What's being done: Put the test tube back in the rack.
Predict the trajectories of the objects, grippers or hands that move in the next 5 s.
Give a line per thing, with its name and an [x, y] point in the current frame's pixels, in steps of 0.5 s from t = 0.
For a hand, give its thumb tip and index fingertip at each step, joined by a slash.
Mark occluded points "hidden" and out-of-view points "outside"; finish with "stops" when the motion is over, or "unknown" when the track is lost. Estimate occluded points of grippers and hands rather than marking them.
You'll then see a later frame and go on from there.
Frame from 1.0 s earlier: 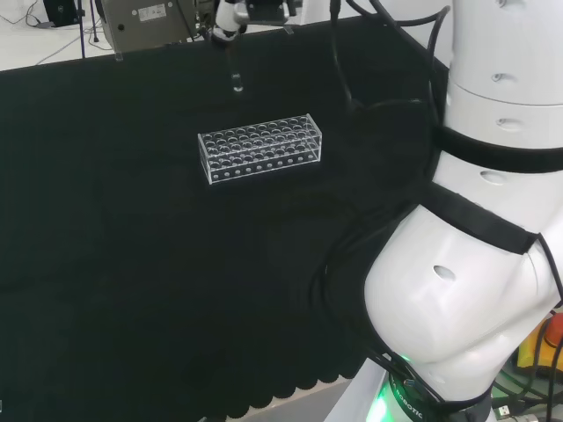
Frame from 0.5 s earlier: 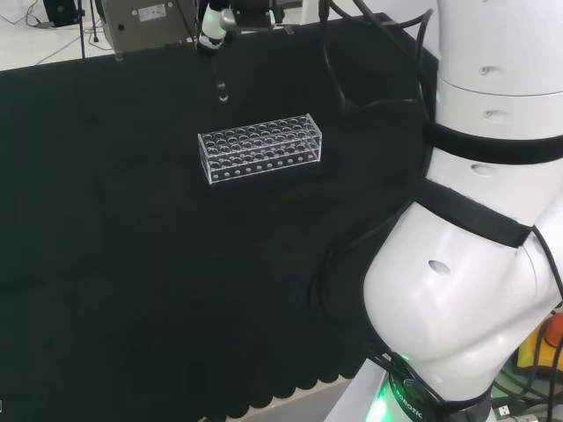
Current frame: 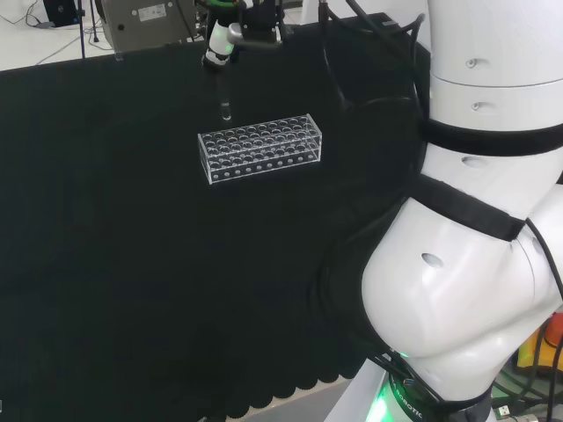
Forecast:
clear glass test tube: [223, 89] [223, 100] [227, 111] [231, 113] [233, 114] [233, 119] [234, 126] [233, 133] [232, 140] [232, 147] [231, 149]
white and black robot hand: [213, 69]/[223, 62] [215, 80]/[223, 72] [217, 91]/[227, 84] [222, 94]/[231, 86] [223, 95]/[233, 88] [225, 100]/[234, 92] [226, 106]/[235, 98] [226, 113]/[235, 105] [224, 122]/[234, 113] [223, 130]/[232, 121] [219, 125]/[227, 111]

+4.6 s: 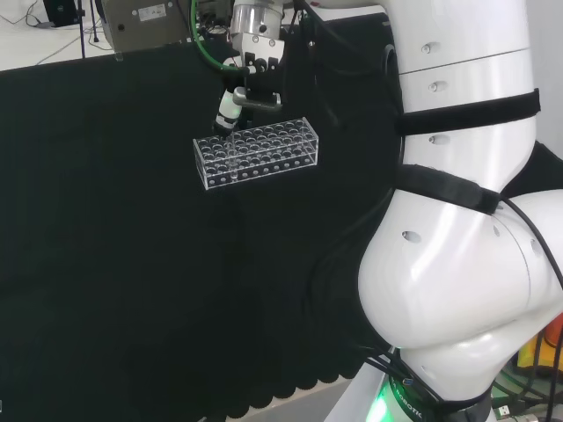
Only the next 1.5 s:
white and black robot hand: [223, 132]/[232, 123] [218, 123]/[226, 108] [213, 114]/[220, 93] [208, 105]/[214, 77]

